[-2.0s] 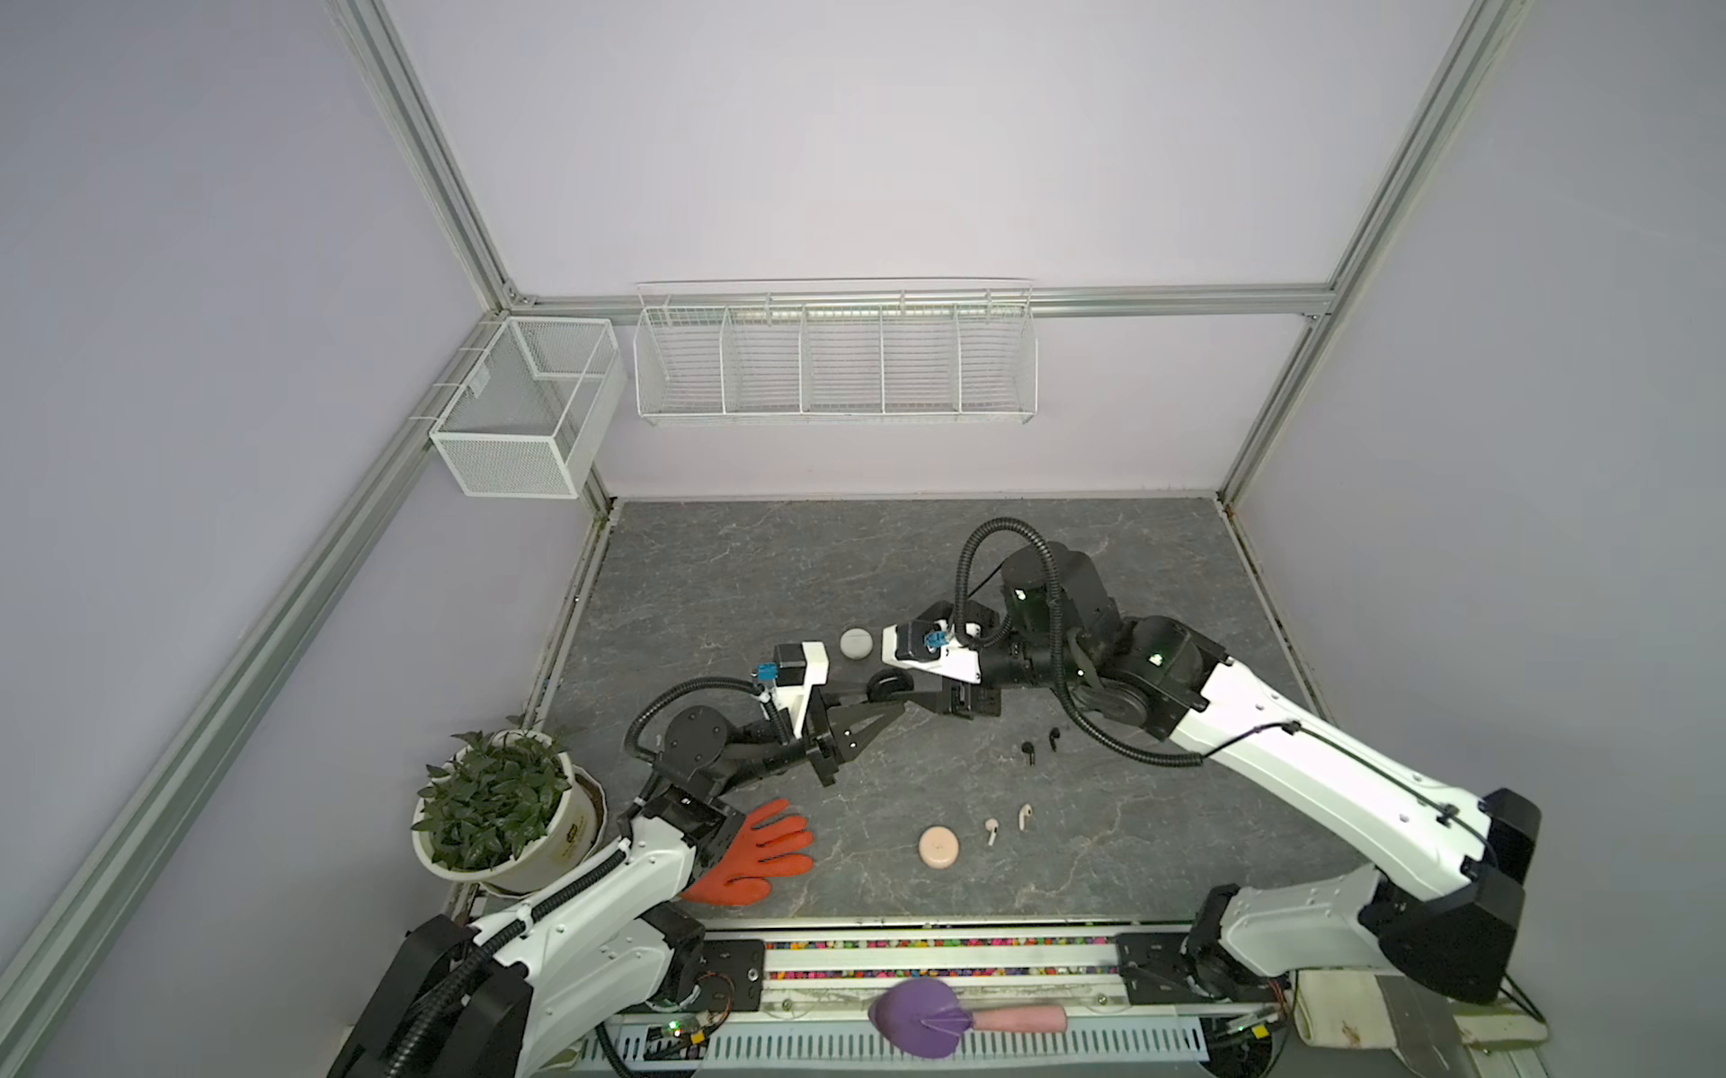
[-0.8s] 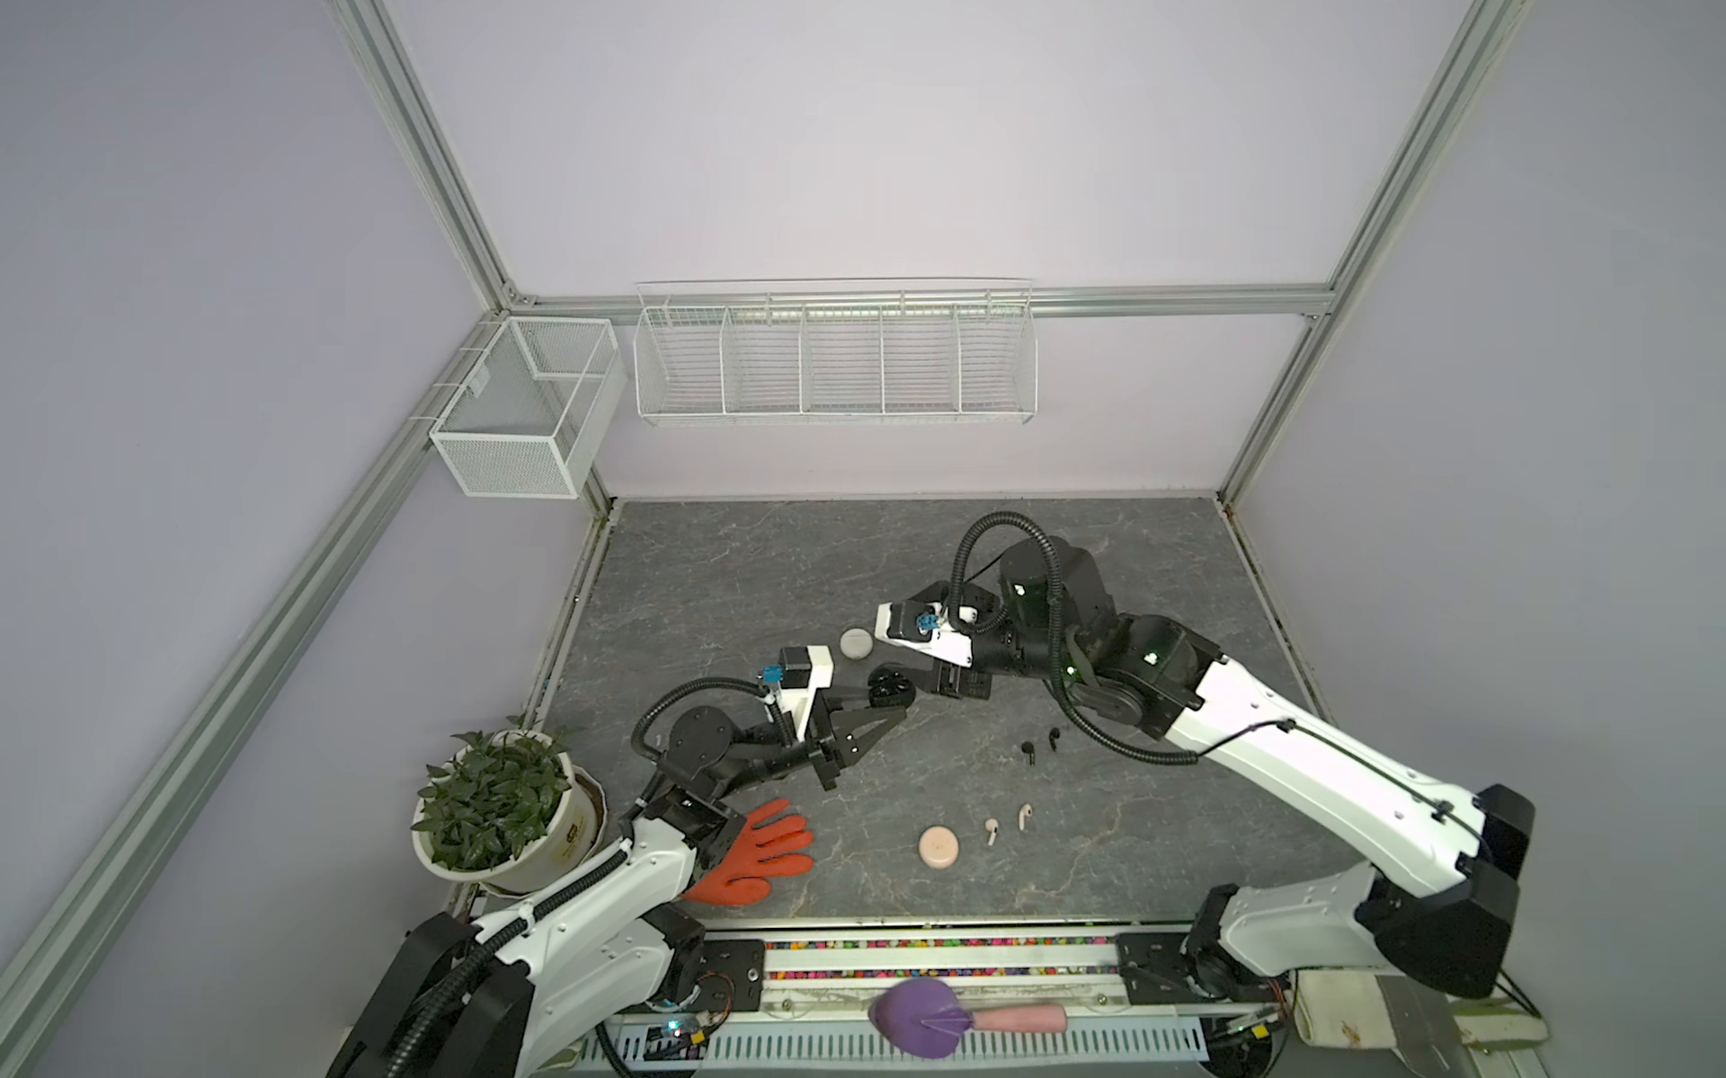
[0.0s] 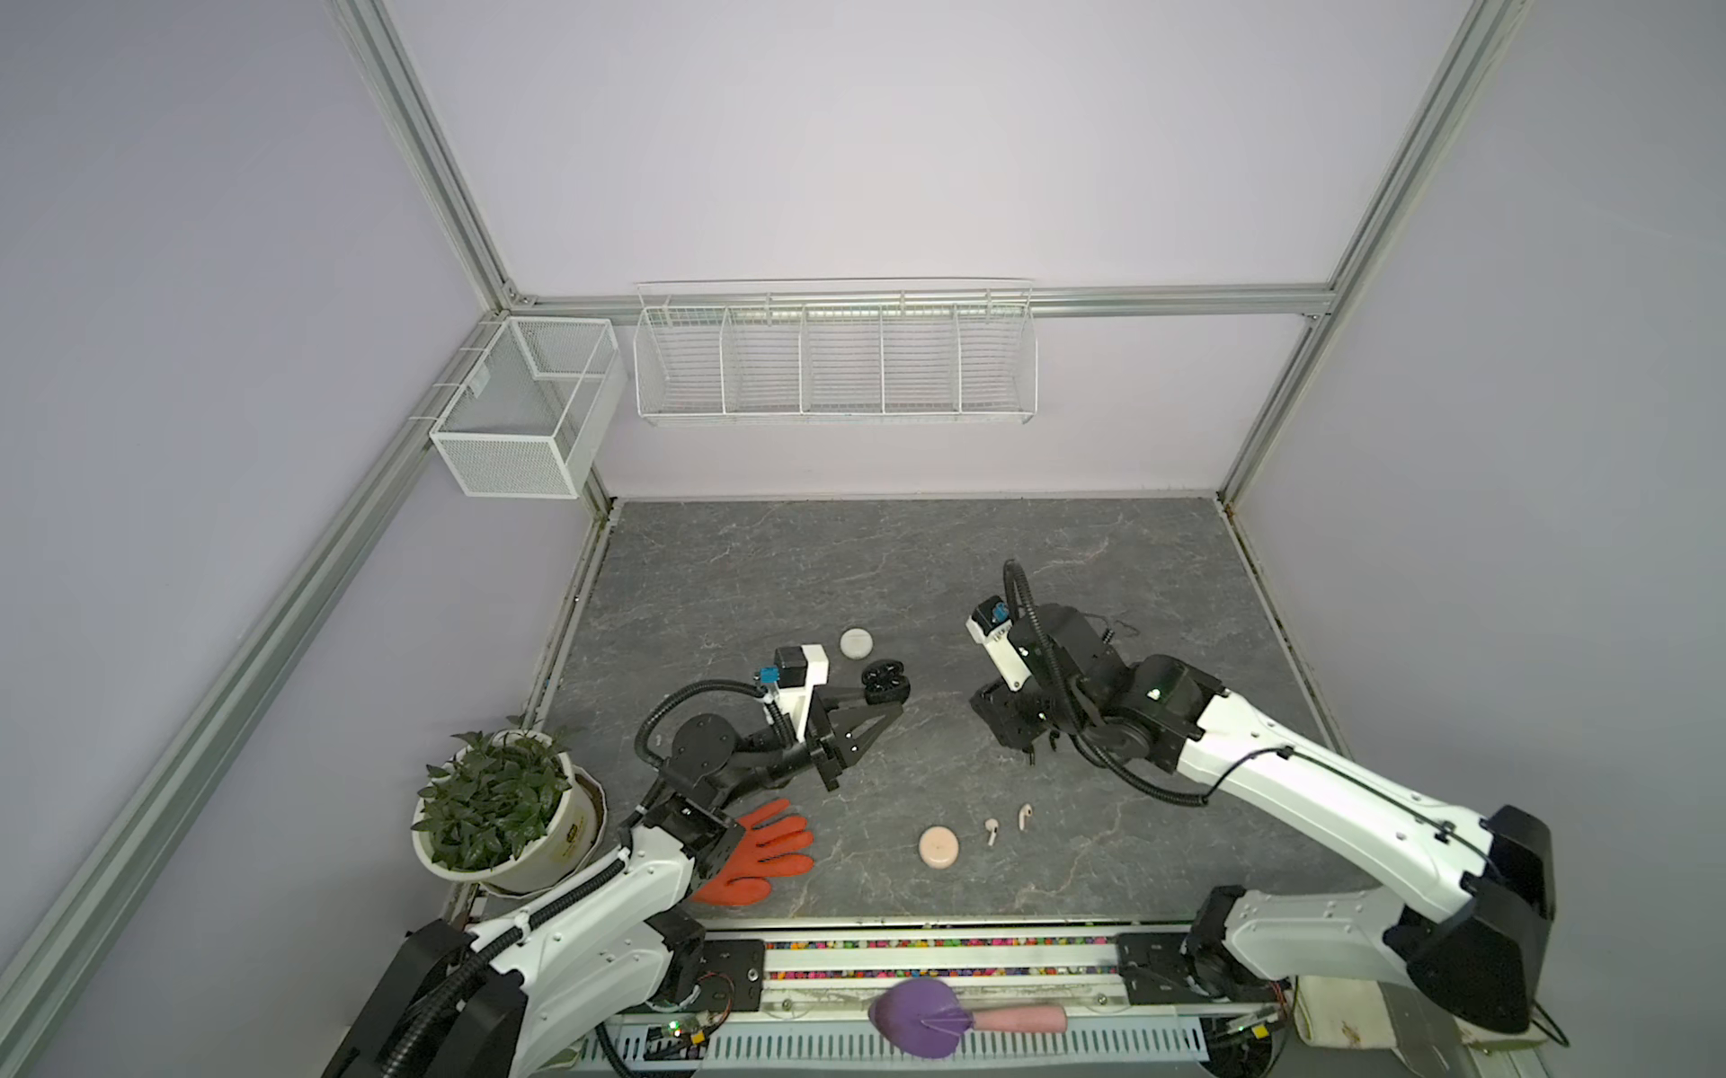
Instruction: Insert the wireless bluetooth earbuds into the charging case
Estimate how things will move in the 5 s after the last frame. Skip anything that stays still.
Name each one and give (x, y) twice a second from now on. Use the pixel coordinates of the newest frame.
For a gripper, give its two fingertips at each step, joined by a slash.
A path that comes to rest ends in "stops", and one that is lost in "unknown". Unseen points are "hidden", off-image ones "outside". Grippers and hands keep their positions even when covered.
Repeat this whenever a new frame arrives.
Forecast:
right gripper: (971, 703)/(982, 690) (1017, 760)/(1033, 755) (1022, 760)/(1033, 755) (1019, 753)/(1030, 748) (1016, 745)/(1027, 742) (1003, 727)/(1014, 724) (974, 694)/(981, 687) (925, 683)/(930, 675) (908, 679)/(915, 671) stops

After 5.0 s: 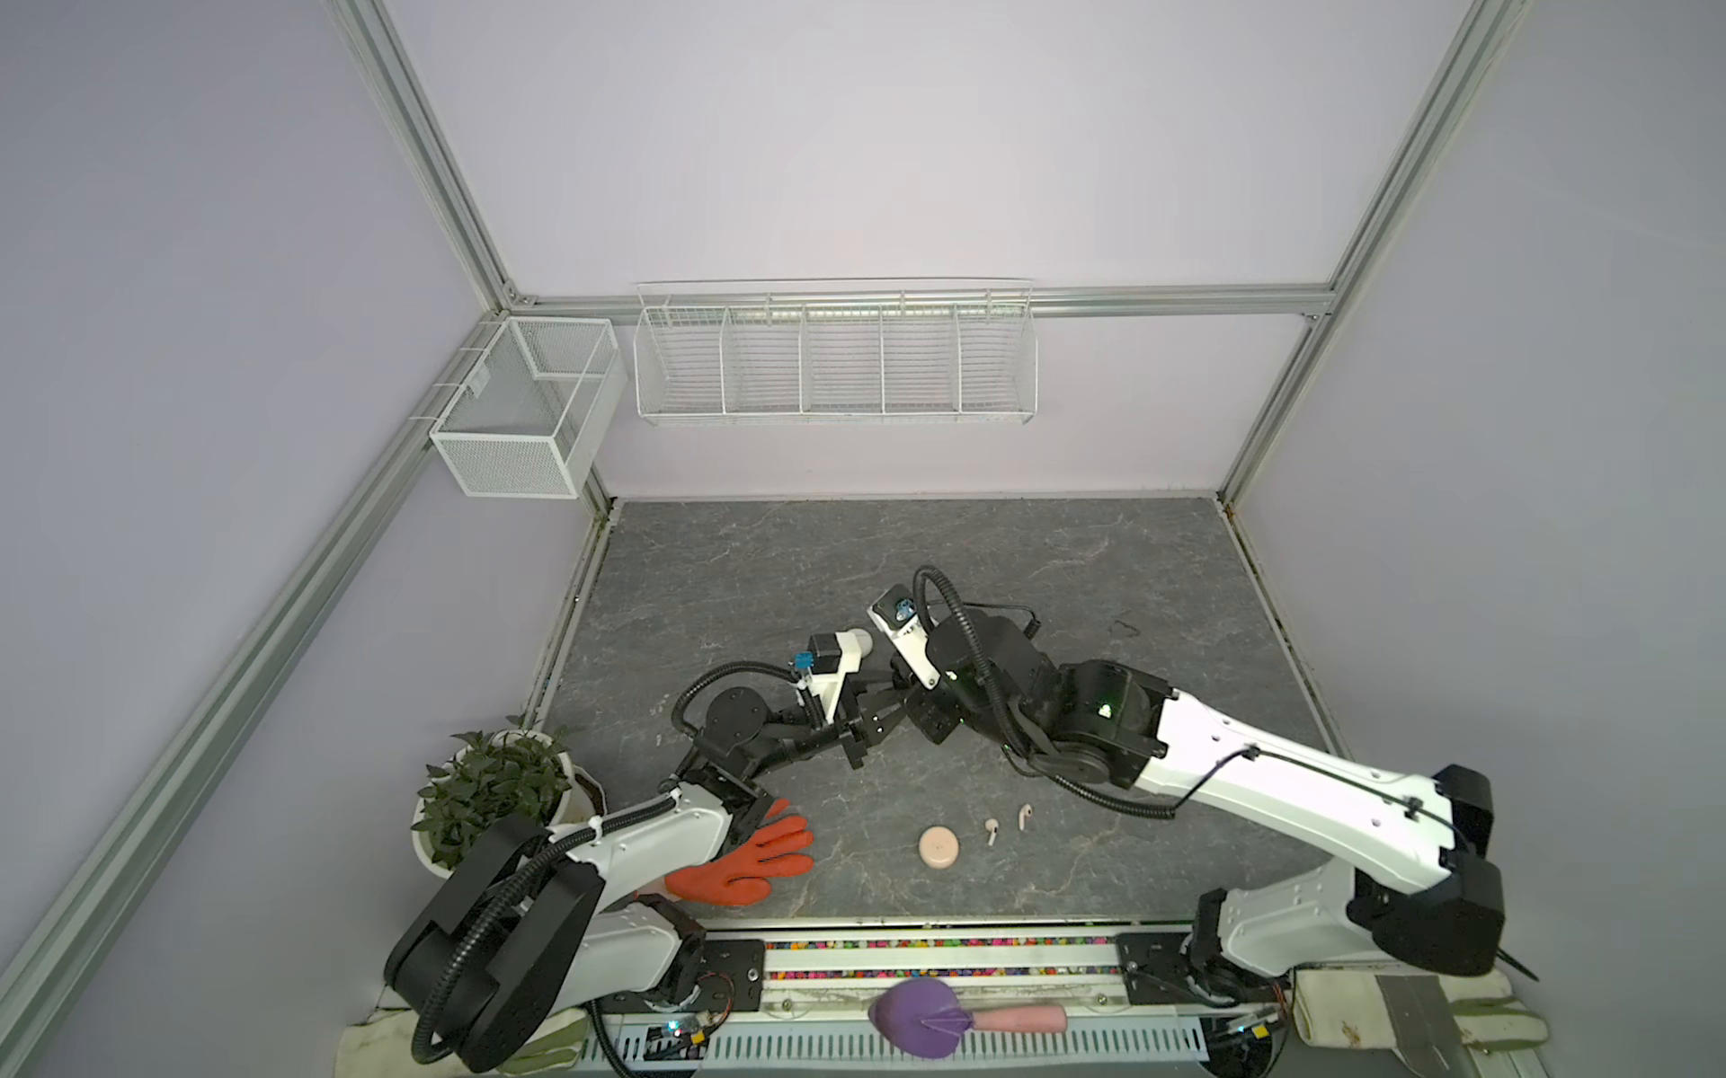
black earbud: hidden hidden hidden (1054, 736) (1054, 736) (1054, 736) (1054, 736) (1054, 736) (1050, 732) (1042, 726) (1021, 703)
right gripper: (901, 676)/(909, 668) (901, 676)/(909, 668) (898, 681)/(909, 671) (912, 665)/(921, 655) (991, 668)/(1003, 660) (1046, 740)/(1060, 732) (1047, 744)/(1062, 738) (1048, 744)/(1058, 738) (1046, 740)/(1054, 734) (1039, 731)/(1047, 726) (1017, 707)/(1024, 700)

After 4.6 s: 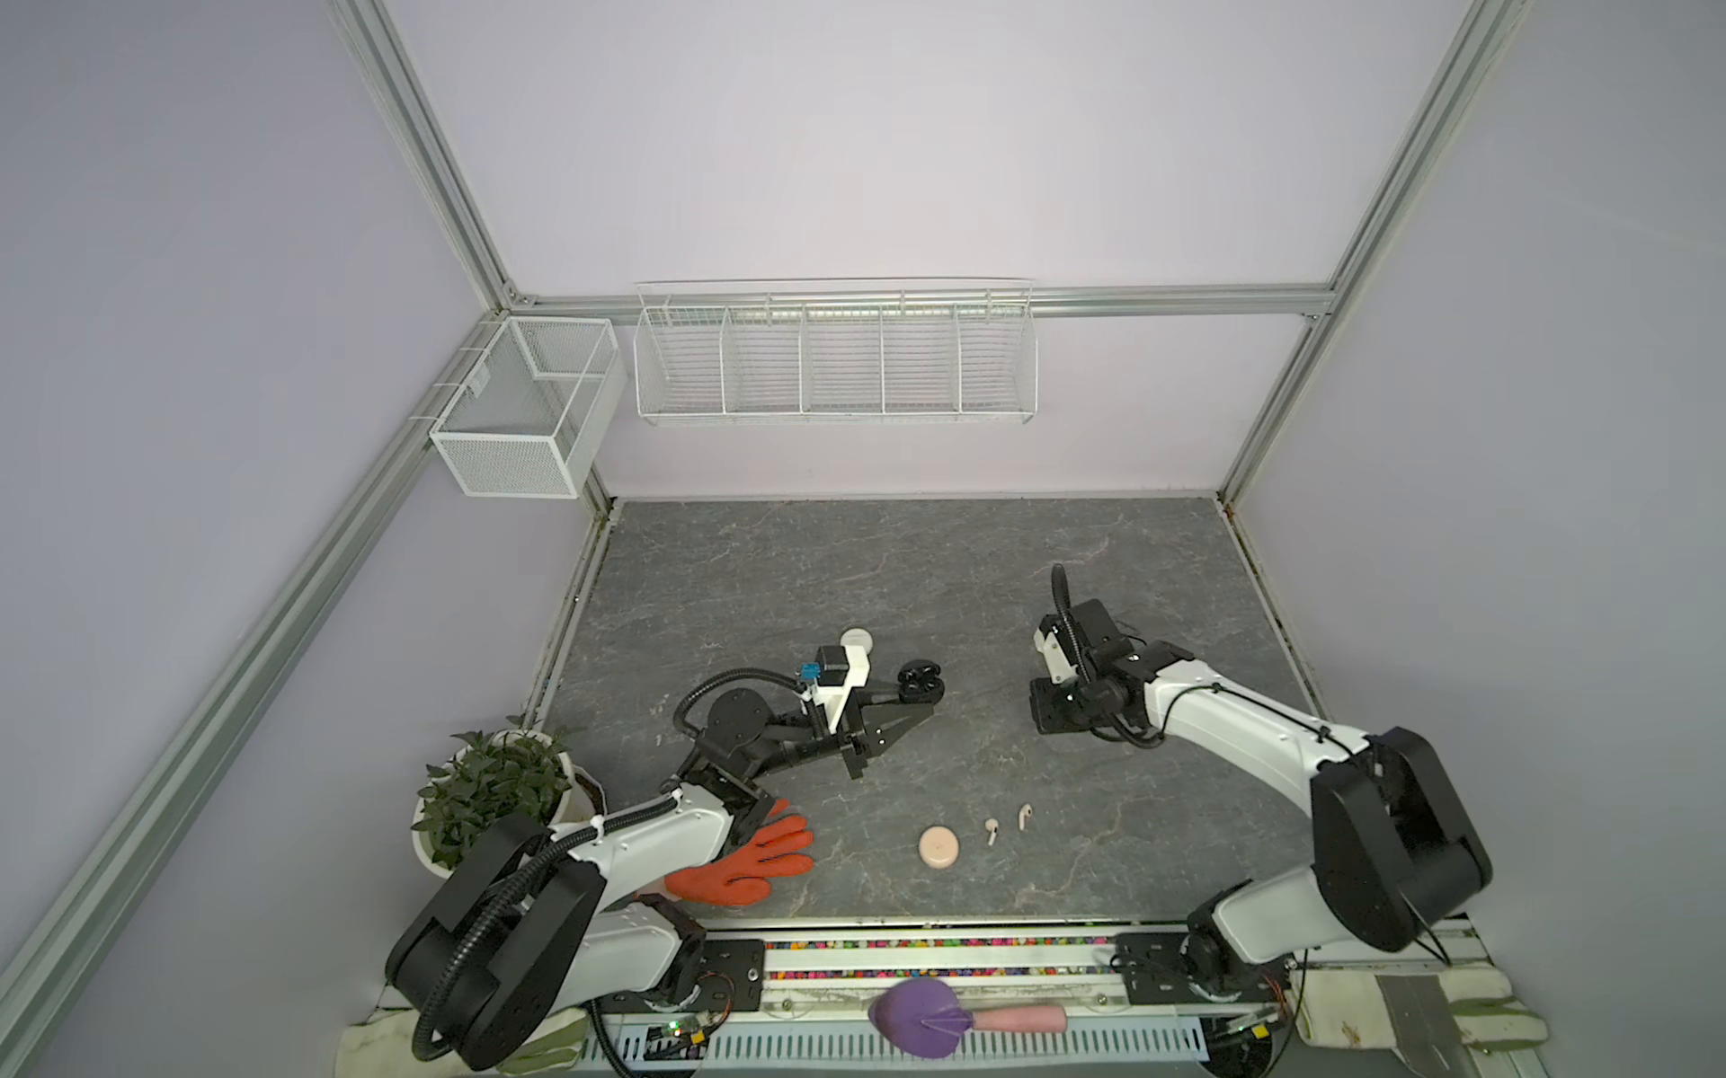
black earbud: (1041, 725) (1018, 699) (992, 660) (969, 632) (934, 641) (917, 645) (914, 647) (915, 651) (917, 656) (919, 664) (921, 671)
right gripper: (1038, 730)/(1046, 725) (1014, 703)/(1020, 696) (990, 663)/(992, 655) (966, 635)/(966, 624) (931, 645)/(931, 633) (913, 649)/(915, 636) (909, 650)/(912, 637) (910, 653)/(912, 639) (916, 658)/(918, 640) (926, 660)/(935, 632) (936, 662)/(952, 624)

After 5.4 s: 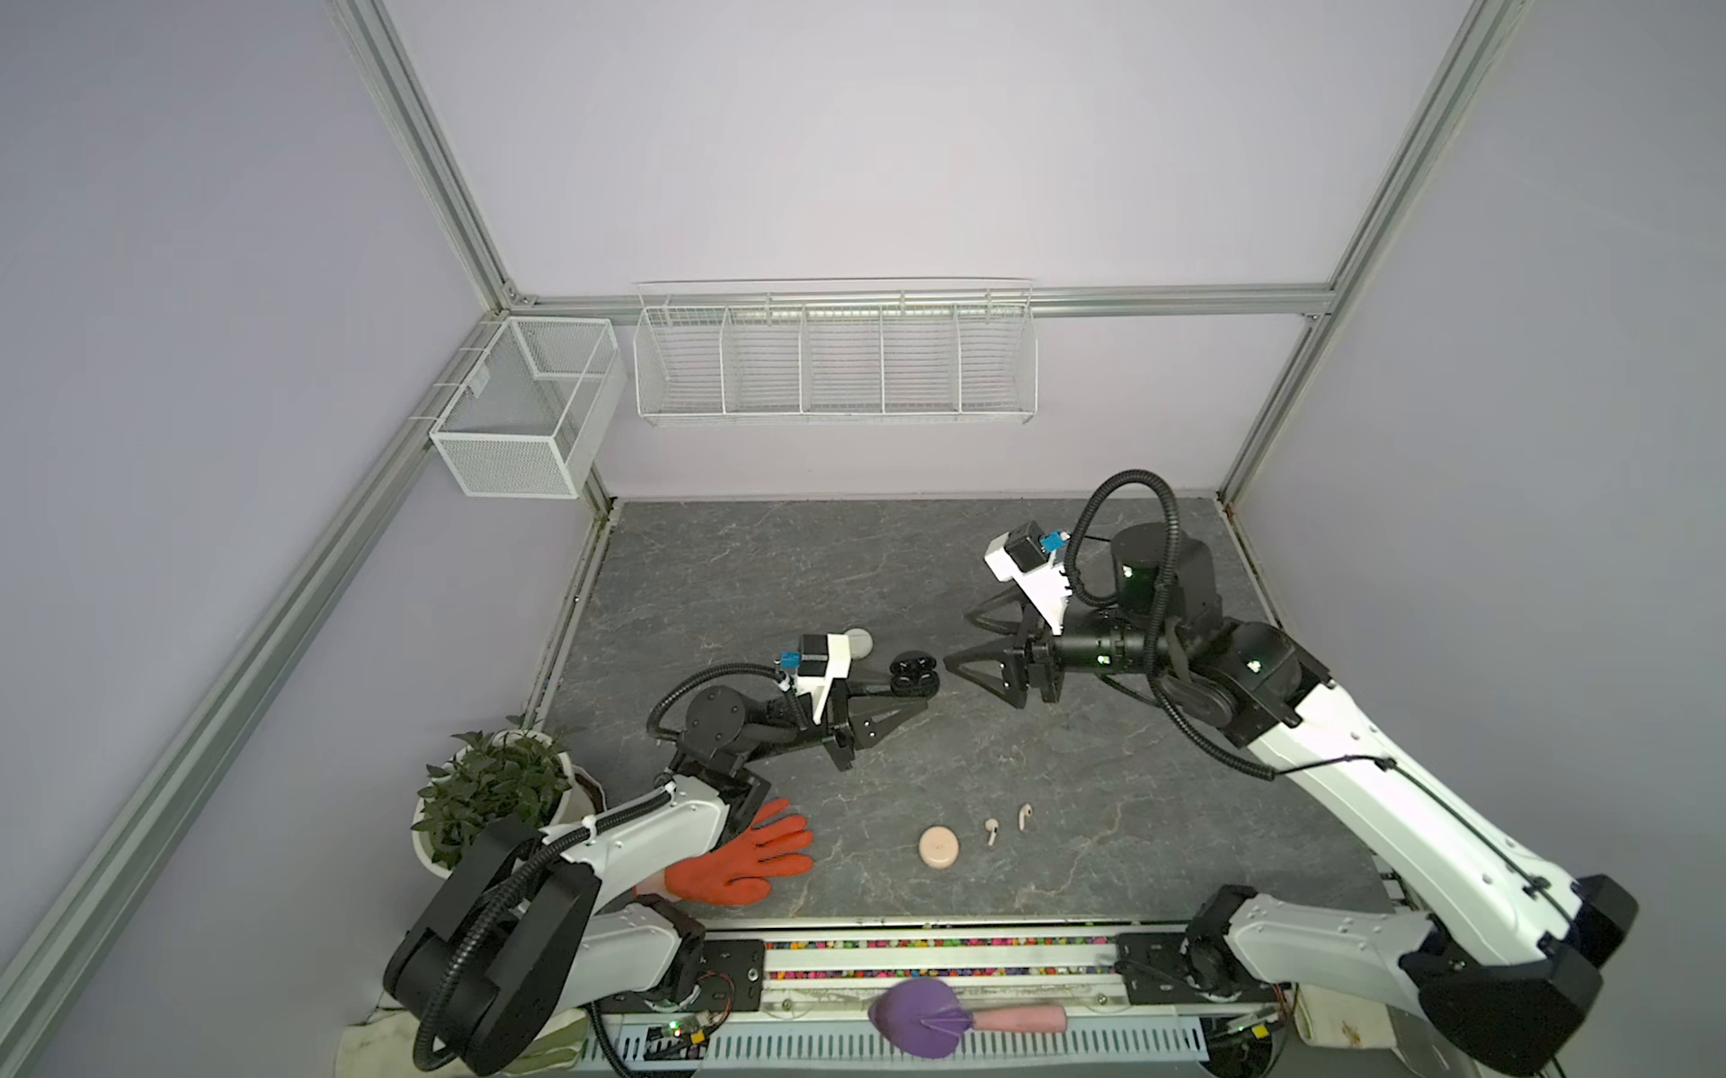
black charging case: (914, 674) (924, 696) (930, 710) (931, 714) (933, 714) (930, 711) (928, 707) (927, 706) (921, 698) (916, 671) (909, 641)
black earbud: (909, 676) (919, 698) (925, 711) hidden hidden hidden hidden hidden hidden hidden hidden
black earbud: (922, 676) (932, 698) (938, 711) hidden hidden hidden hidden hidden hidden hidden hidden
left gripper: (903, 687)/(928, 703) (914, 709)/(934, 727) (920, 722)/(939, 741) (923, 719)/(942, 738) (925, 717)/(947, 738) (922, 715)/(943, 735) (920, 714)/(939, 733) (918, 714)/(938, 730) (907, 709)/(931, 725) (886, 699)/(907, 701) (863, 685)/(885, 674)
right gripper: (944, 663)/(966, 617) (939, 707)/(949, 669) (932, 733)/(934, 702) (930, 730)/(931, 707) (941, 730)/(947, 711) (947, 730)/(950, 696) (943, 727)/(945, 688) (929, 719)/(931, 696) (924, 711)/(924, 692) (919, 683)/(920, 662) (912, 652)/(912, 631)

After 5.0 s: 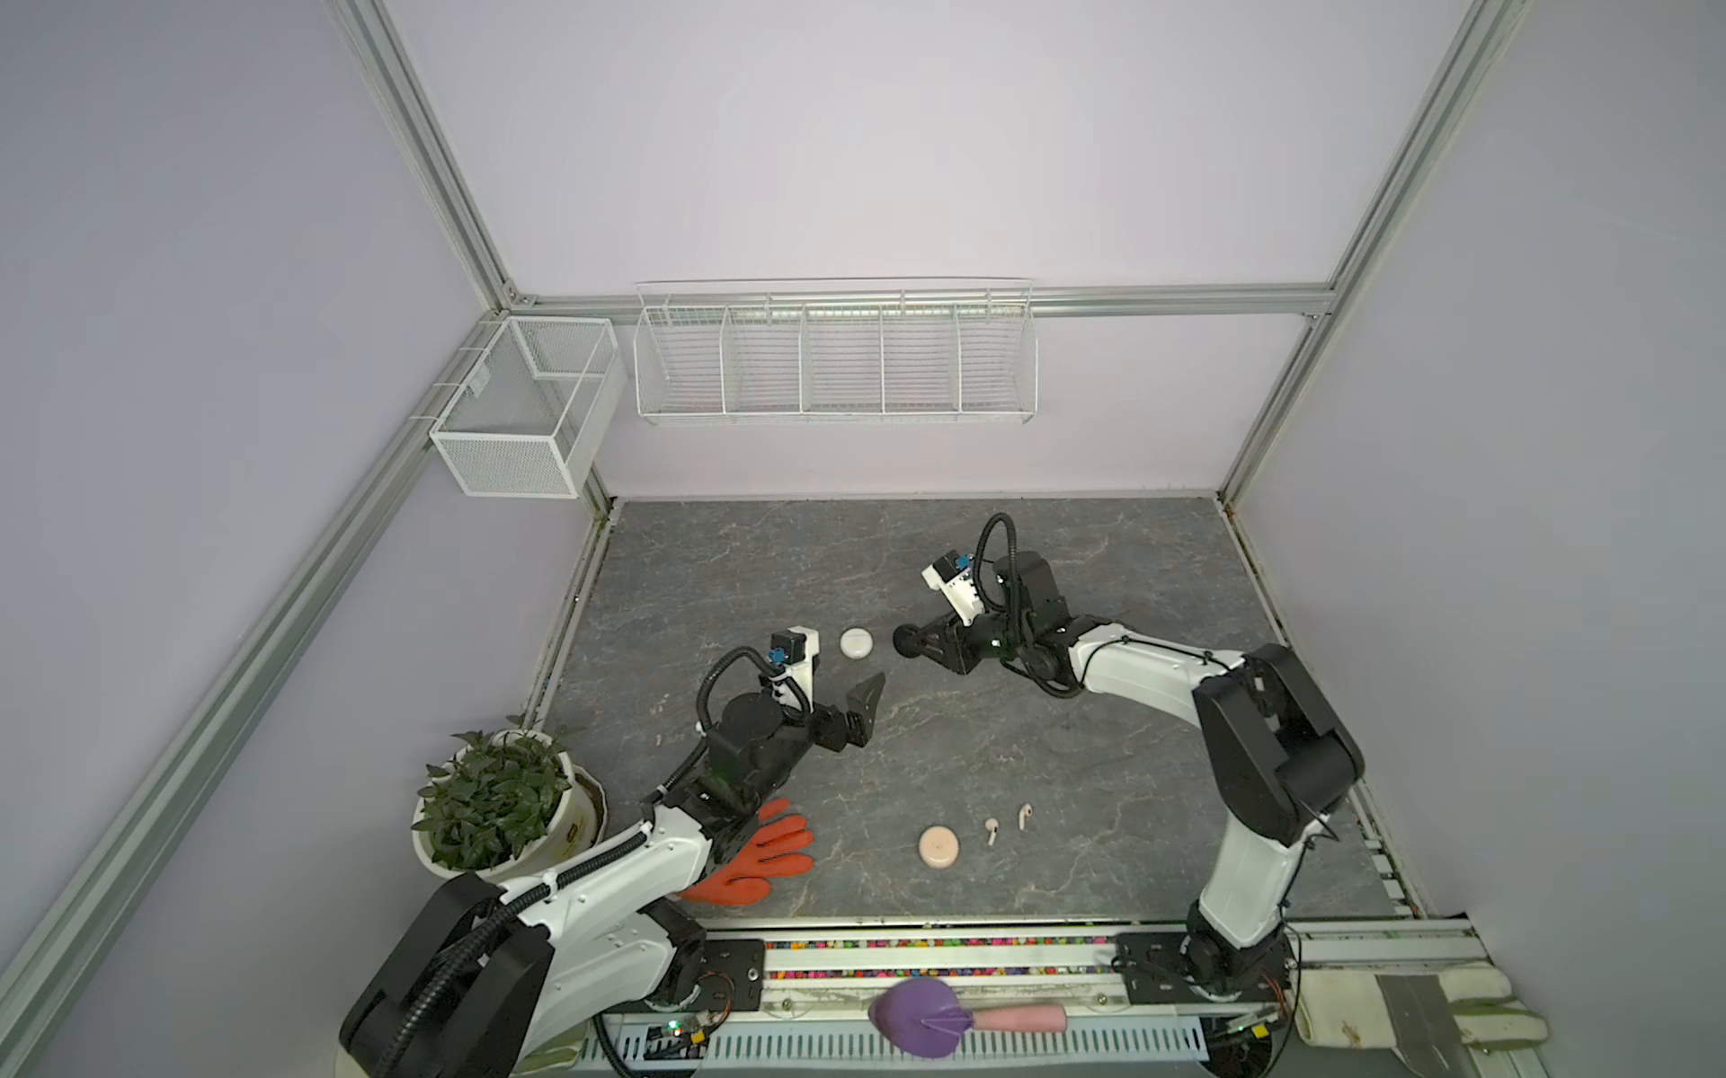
left gripper: (863, 685)/(885, 674) (858, 679)/(879, 671) (855, 676)/(876, 668) (849, 675)/(873, 667) (841, 677)/(868, 670) (827, 694)/(856, 693) (828, 712)/(852, 718) (840, 714)/(864, 723) stops
right gripper: (912, 652)/(912, 631) (906, 649)/(906, 628) (903, 647)/(903, 625) (905, 645)/(903, 624) (910, 655)/(913, 632) (927, 723)/(954, 697) (937, 829)/(963, 804) (954, 850)/(975, 824) (937, 865)/(956, 832) (932, 863)/(948, 830) (928, 856)/(944, 824)

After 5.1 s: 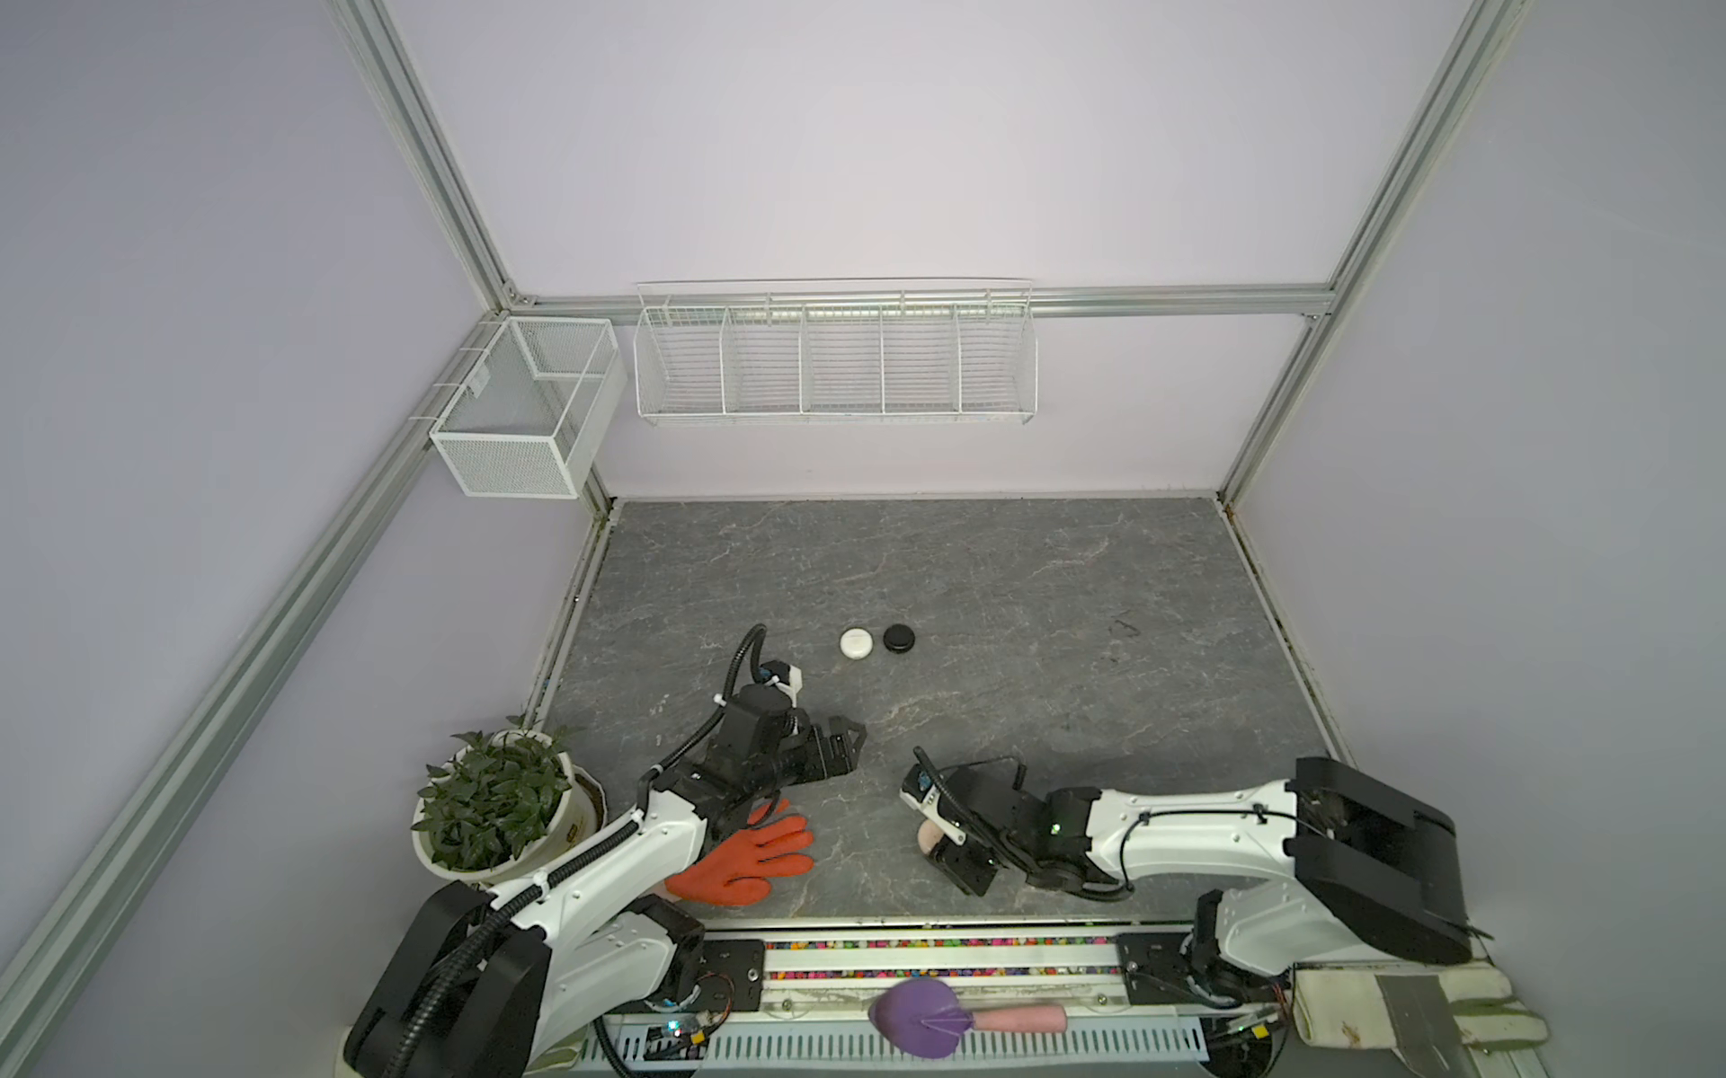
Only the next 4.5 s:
pink charging case: (936, 835) (928, 830) (926, 798) (925, 766) (920, 713) (899, 690) stops
left gripper: (844, 717)/(866, 728) (844, 714)/(866, 728) (849, 714)/(872, 726) (854, 714)/(878, 725) (872, 707)/(890, 716) stops
right gripper: (928, 854)/(944, 822) (917, 846)/(936, 817) (917, 816)/(936, 787) (917, 785)/(936, 758) (913, 735)/(930, 704) (897, 712)/(910, 680) (887, 698)/(898, 666) (887, 698)/(898, 666) (882, 709)/(898, 660) (936, 706)/(963, 658)

